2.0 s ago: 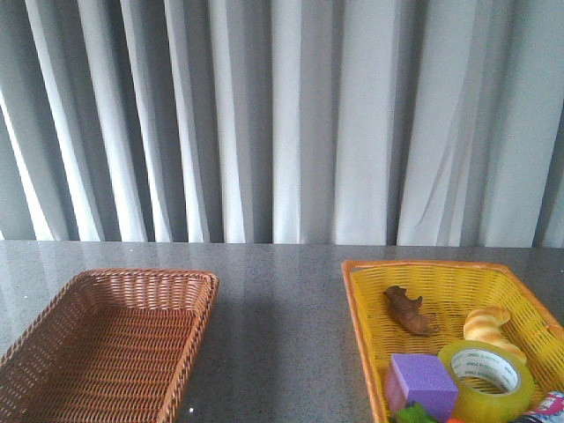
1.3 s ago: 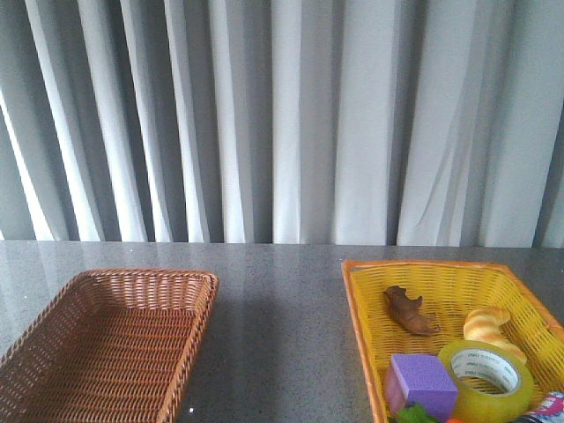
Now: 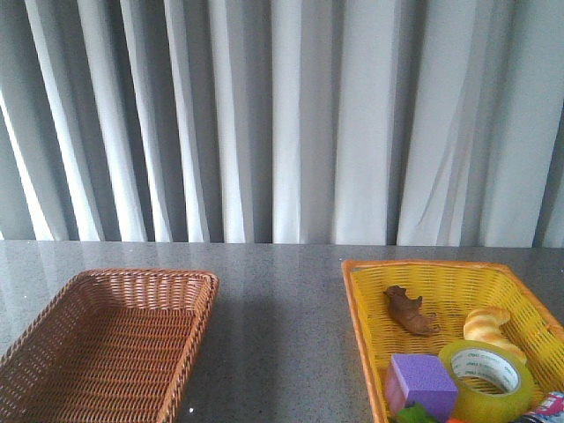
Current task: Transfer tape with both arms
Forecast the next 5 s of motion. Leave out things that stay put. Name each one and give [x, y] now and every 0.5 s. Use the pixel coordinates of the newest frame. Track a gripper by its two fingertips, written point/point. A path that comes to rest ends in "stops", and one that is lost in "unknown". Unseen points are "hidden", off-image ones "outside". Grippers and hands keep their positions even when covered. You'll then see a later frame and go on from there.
yellow tape roll: [486, 382] [486, 382] [486, 382] [486, 382] [486, 382] [486, 382] [485, 382] [484, 382] [473, 371] [411, 312] [350, 252]
robot's left gripper: outside outside outside outside/[9, 224] outside/[20, 276] outside/[12, 295] stops
robot's right gripper: outside outside [543, 241]/[543, 241] [517, 253]/outside [518, 267]/outside [490, 339]/[543, 337] [498, 371]/[550, 374] [492, 386]/[540, 389] [508, 387]/[525, 388] [511, 332]/[527, 333] [381, 240]/[395, 238]

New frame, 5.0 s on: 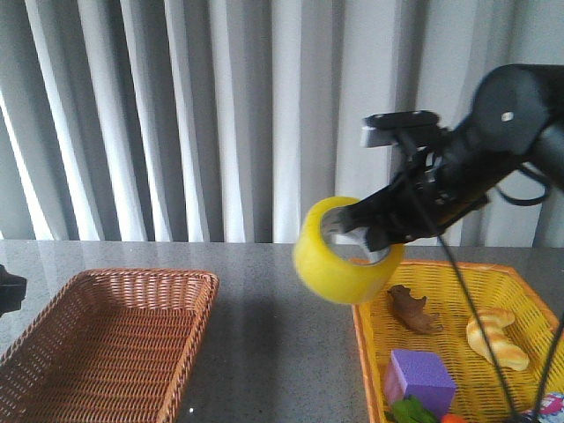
yellow tape roll: [348, 250] [306, 325] [281, 374] [282, 380] stops
robot's left gripper: outside/[12, 293] outside/[12, 293] outside/[12, 293] outside/[12, 293] outside/[11, 295] outside/[17, 294] [30, 261]/[78, 267] [189, 239]/[226, 253] [226, 330]/[258, 344] [243, 354]/[275, 371] [248, 364]/[277, 378]
robot's right gripper: [375, 241]/[389, 239] [306, 341]/[319, 336] [304, 362]/[316, 357] [289, 369]/[312, 359] [284, 249]/[315, 241] [451, 150]/[467, 149] [523, 203]/[523, 203] [525, 210]/[525, 210] stops

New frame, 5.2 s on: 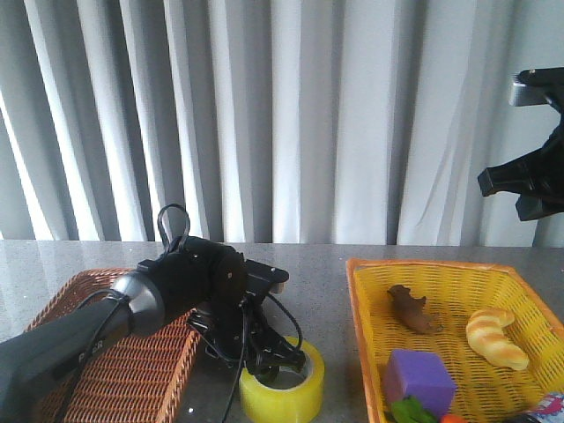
yellow tape roll: [282, 380] [284, 376] [274, 299] [212, 275] [123, 313] [118, 351] stops
robot's left gripper: [251, 366]/[276, 377] [258, 349]/[269, 354] [257, 289]/[269, 292] [117, 210]/[130, 211] [93, 302]/[105, 302] [89, 339]/[102, 339] [88, 335]/[107, 337] [76, 306]/[117, 307] outside outside outside

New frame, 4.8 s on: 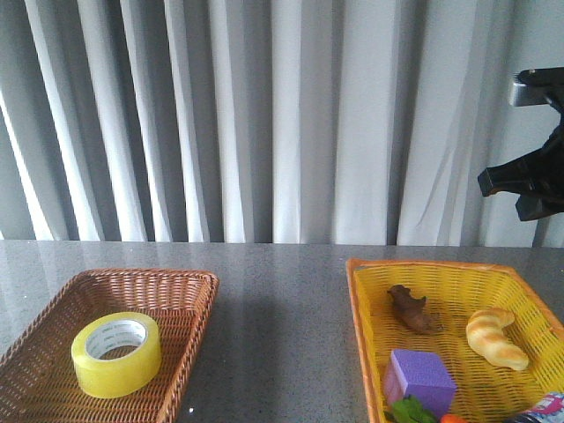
robot's right gripper: [525, 211]/[525, 211] [525, 211]/[525, 211] [525, 211]/[525, 211] [526, 210]/[526, 210] [526, 209]/[526, 209] [526, 209]/[526, 209] [527, 209]/[527, 209] [527, 209]/[527, 209] [527, 209]/[527, 209] [528, 197]/[528, 197] outside

